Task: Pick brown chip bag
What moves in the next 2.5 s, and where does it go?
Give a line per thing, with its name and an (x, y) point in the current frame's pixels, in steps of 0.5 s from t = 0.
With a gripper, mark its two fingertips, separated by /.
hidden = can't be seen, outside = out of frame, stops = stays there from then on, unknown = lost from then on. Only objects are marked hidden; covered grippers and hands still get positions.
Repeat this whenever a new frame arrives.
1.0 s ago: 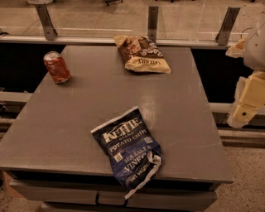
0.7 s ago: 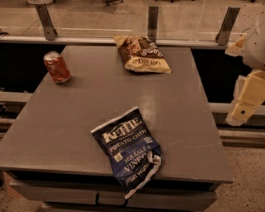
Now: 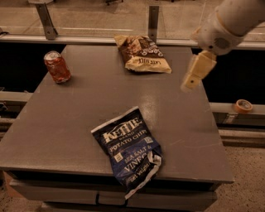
brown chip bag: (142, 55) (142, 55) (142, 54) (142, 53) (142, 52) (143, 45)
robot gripper: (185, 89)/(193, 37) (161, 78)/(172, 39) (151, 71)/(161, 44) (148, 66)/(155, 49) (146, 62)/(149, 54) (150, 47)/(153, 42)

